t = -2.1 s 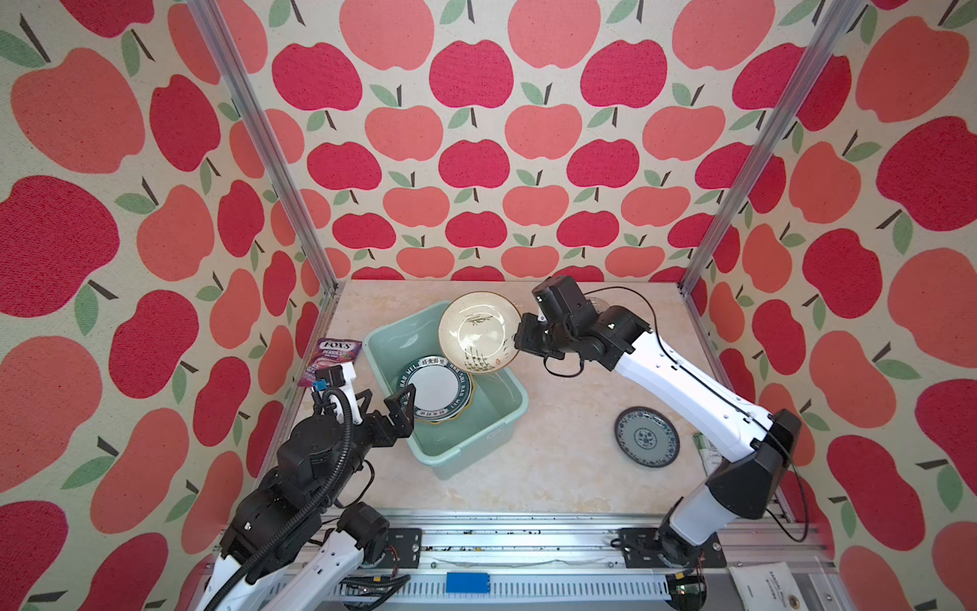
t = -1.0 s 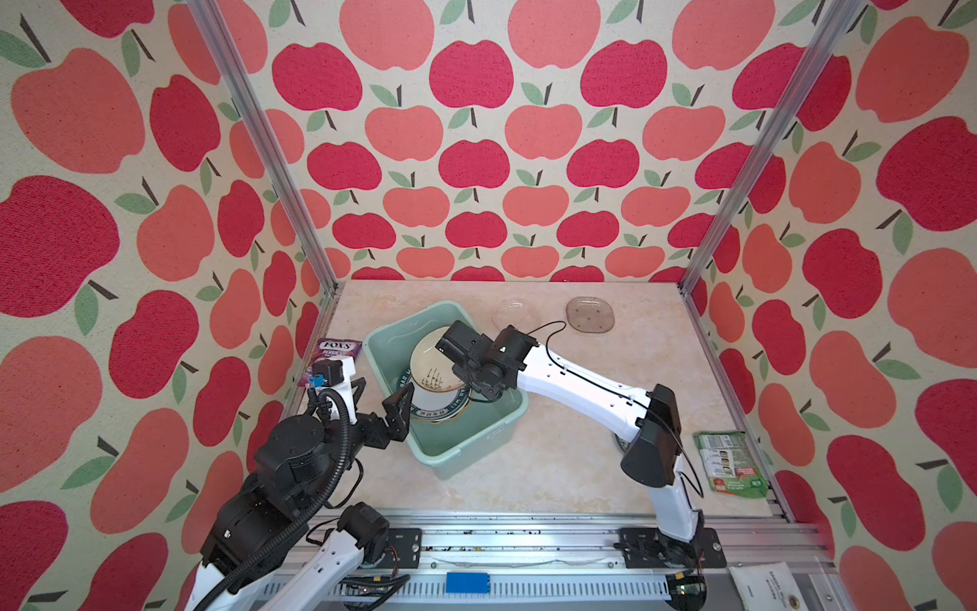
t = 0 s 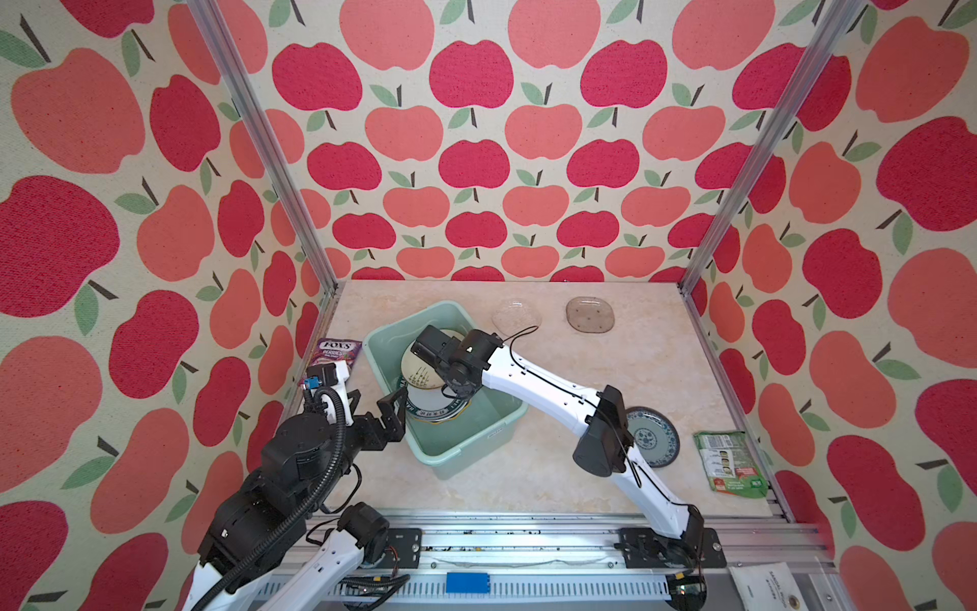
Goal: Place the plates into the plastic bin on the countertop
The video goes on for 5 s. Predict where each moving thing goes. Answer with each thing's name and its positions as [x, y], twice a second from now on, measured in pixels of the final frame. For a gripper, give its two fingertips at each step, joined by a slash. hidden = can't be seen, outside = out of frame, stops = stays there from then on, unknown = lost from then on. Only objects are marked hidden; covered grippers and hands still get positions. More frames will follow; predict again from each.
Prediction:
cream ceramic plate: [432, 359] [430, 367] [430, 378] stops
robot's left gripper: [361, 392]/[406, 390] [360, 392]/[405, 391] [355, 393]/[401, 394] [353, 394]/[400, 396] [351, 395]/[398, 396] [350, 397]/[397, 397] [348, 394]/[396, 394] [338, 393]/[388, 393] [353, 374]/[401, 380] [474, 357]/[516, 379] [581, 392]/[617, 430]
robot's right gripper: [457, 376]/[459, 378] [452, 387]/[454, 388] [448, 398]/[449, 400] [446, 401]/[447, 403] [444, 400]/[446, 402] [440, 396]/[445, 403] [436, 389]/[446, 403] [426, 372]/[445, 390] [445, 347]/[471, 351] [618, 376]/[638, 387] [645, 427]/[668, 452]

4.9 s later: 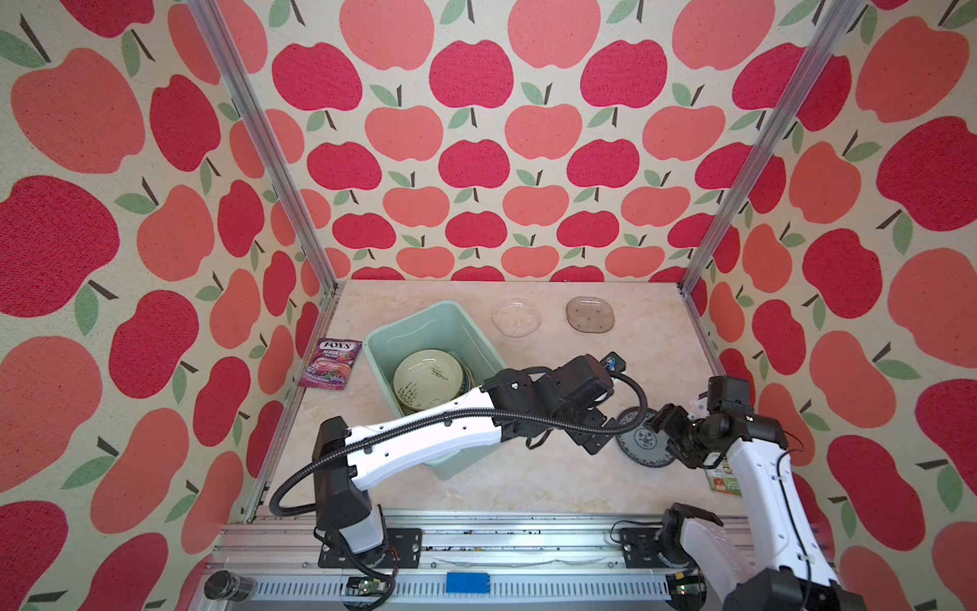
blue patterned plate: [647, 437] [647, 437] [647, 437] [643, 433] [632, 424] [626, 419] [624, 414] [624, 396] [618, 369] [605, 354] [592, 340]
robot's left gripper: [575, 389]/[611, 426] [591, 387]/[627, 425] [584, 375]/[620, 410] [576, 378]/[611, 412] [559, 378]/[596, 411] [546, 373]/[584, 405] [550, 375]/[588, 405] [556, 361]/[596, 379] [551, 358]/[589, 365] [552, 349]/[582, 346] [565, 345]/[577, 343]
robot's right gripper: [645, 424]/[666, 447] [662, 440]/[687, 467] [662, 447]/[683, 469] [662, 448]/[671, 457] [654, 438]/[657, 440] [650, 436]/[658, 443] [647, 431]/[649, 433] [649, 412]/[650, 413] [642, 368]/[643, 369] [623, 352]/[623, 353] [614, 349]/[614, 350]

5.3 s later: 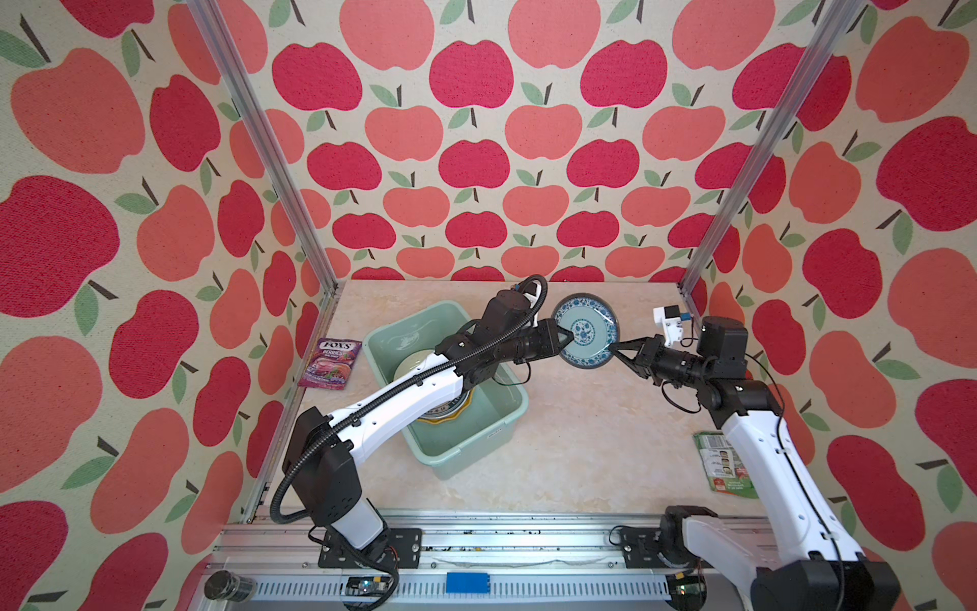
blue patterned plate: [585, 331] [572, 334] [560, 336] [530, 340] [475, 345] [431, 354] [433, 371] [432, 381] stops
robot's left gripper: [568, 337]/[572, 336] [555, 342]/[558, 341] [548, 350]/[551, 348] [499, 351]/[523, 344] [386, 360]/[424, 361] [365, 372]/[407, 371] [361, 376]/[404, 375] [358, 375]/[402, 373] [361, 369]/[405, 367] stops
robot's right gripper: [610, 347]/[611, 348] [603, 331]/[604, 337] [578, 339]/[578, 340] [551, 324]/[551, 325] [467, 346]/[469, 347] [442, 354]/[445, 356] [440, 370]/[442, 372] [441, 371]/[448, 376] [439, 374]/[454, 383] [431, 369]/[456, 381] [418, 341]/[446, 348]

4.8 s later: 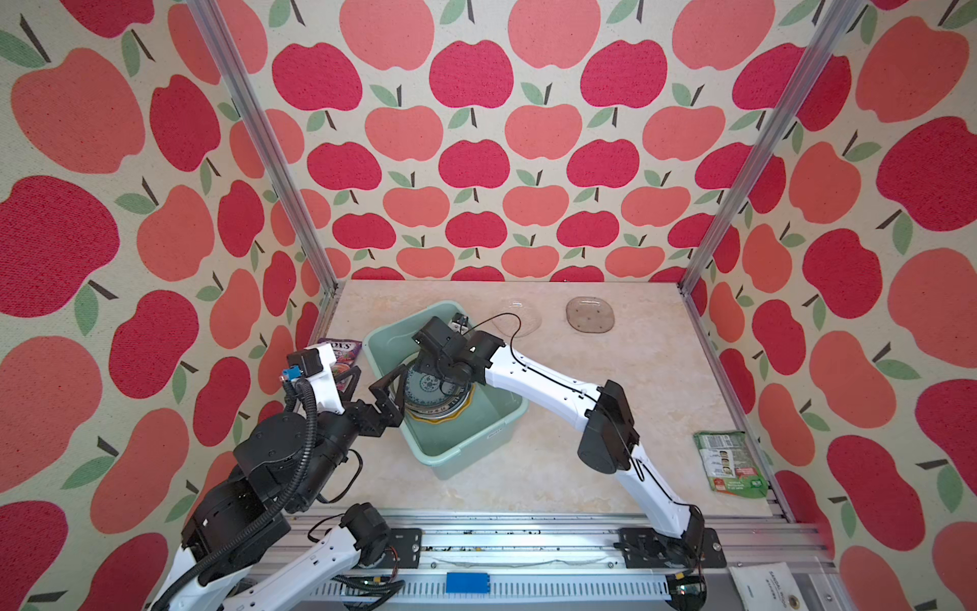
smoky brown glass plate: [589, 315] hidden [589, 315] [589, 315] [589, 315] [589, 315] [590, 315] [590, 314] [578, 304] [524, 324] [458, 357]
robot's left gripper: [361, 369]/[405, 368] [385, 359]/[430, 361] [468, 324]/[511, 329] [551, 311]/[588, 327] [568, 322]/[599, 343] [566, 326]/[598, 346] [563, 320]/[595, 340] [556, 311]/[593, 330] [499, 336]/[542, 350] [418, 391]/[457, 395] [376, 388]/[423, 390]
robot's right gripper: [422, 360]/[449, 369] [469, 296]/[494, 304] [582, 311]/[601, 326] [609, 326]/[619, 345] [599, 329]/[602, 345] [598, 329]/[599, 337] [598, 334]/[598, 334] [604, 341]/[604, 341] [601, 327]/[601, 328] [555, 343]/[556, 344] [485, 368]/[486, 369]

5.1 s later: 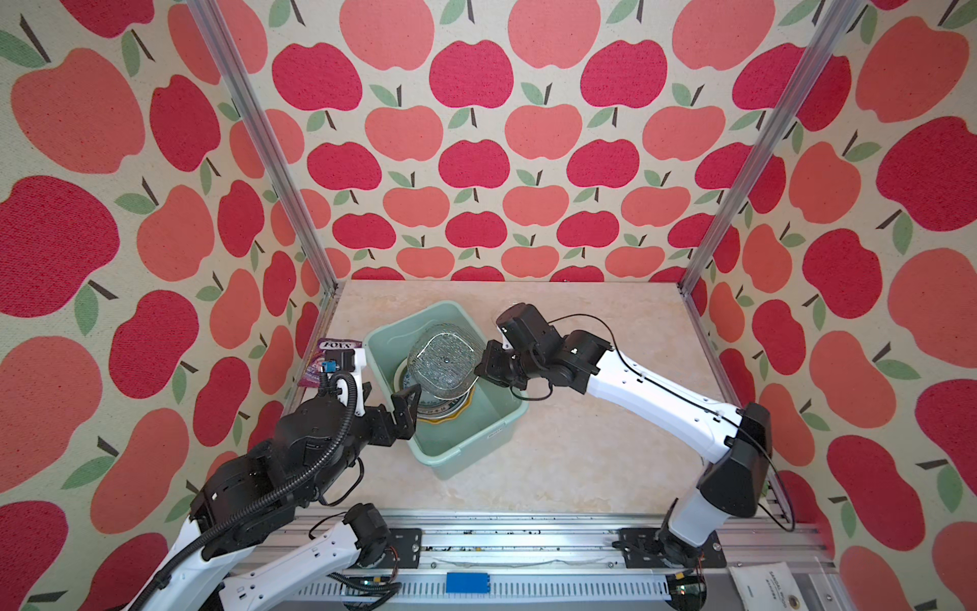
smoky brown glass plate: [444, 364] [437, 373] [433, 377] stops
robot's left gripper: [372, 386]/[420, 388] [372, 375]/[421, 382] [378, 368]/[428, 377] [378, 368]/[428, 378] [369, 370]/[419, 379] [362, 371]/[413, 381] [357, 368]/[409, 378] [356, 366]/[408, 376] [347, 359]/[401, 367] [349, 344]/[403, 351] [402, 299]/[448, 297]
robot's right gripper: [477, 370]/[478, 371] [464, 375]/[464, 376] [459, 377]/[460, 378] [459, 374]/[460, 374] [456, 388]/[457, 389] [452, 394]/[453, 395] [446, 396]/[452, 401] [438, 387]/[452, 400] [427, 364]/[449, 383] [444, 318]/[469, 330] [543, 312]/[564, 326]

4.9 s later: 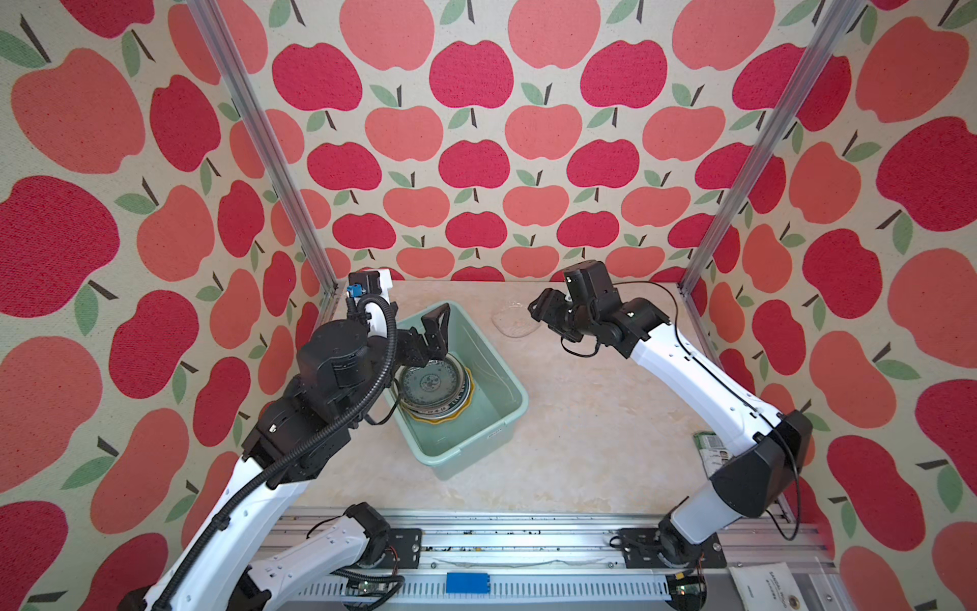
clear glass plate: [516, 318] [516, 318] [516, 318] [516, 318] [516, 318] [521, 317] [536, 308] [524, 306] [466, 332] [431, 352] [430, 364]
robot's left gripper: [397, 306]/[447, 308] [441, 289]/[477, 282] [490, 281]/[527, 287] [496, 296]/[528, 306] [494, 299]/[527, 310] [499, 301]/[533, 312] [492, 298]/[532, 309] [441, 340]/[487, 348] [369, 388]/[419, 386] [328, 408]/[382, 399] [339, 401]/[392, 395]
robot's right gripper: [529, 306]/[550, 320] [553, 318]/[569, 332] [535, 327]/[548, 340] [534, 329]/[543, 340] [533, 328]/[537, 334] [536, 329]/[537, 330] [555, 326]/[555, 326] [566, 320]/[566, 321] [511, 326]/[512, 326] [453, 363]/[454, 364] [460, 365]/[461, 365]

